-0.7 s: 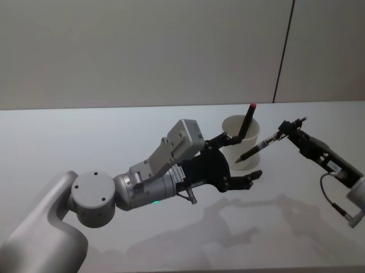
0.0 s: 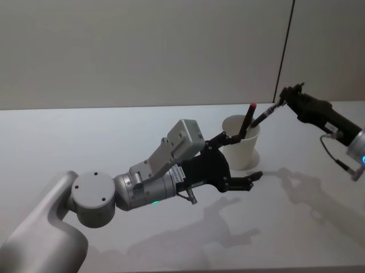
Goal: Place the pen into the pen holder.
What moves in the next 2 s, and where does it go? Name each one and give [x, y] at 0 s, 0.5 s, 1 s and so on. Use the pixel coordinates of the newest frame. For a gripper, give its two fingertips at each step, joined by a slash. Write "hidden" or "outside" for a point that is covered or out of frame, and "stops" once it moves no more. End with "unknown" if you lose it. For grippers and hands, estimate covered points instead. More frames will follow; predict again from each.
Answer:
black and silver pen: [275, 107] [266, 92] [255, 94] [245, 103] [249, 125]
robot's right gripper: [283, 91]/[286, 91] [272, 76]/[275, 75] [260, 79]/[263, 78] [247, 88]/[250, 87] [235, 96]/[245, 90]

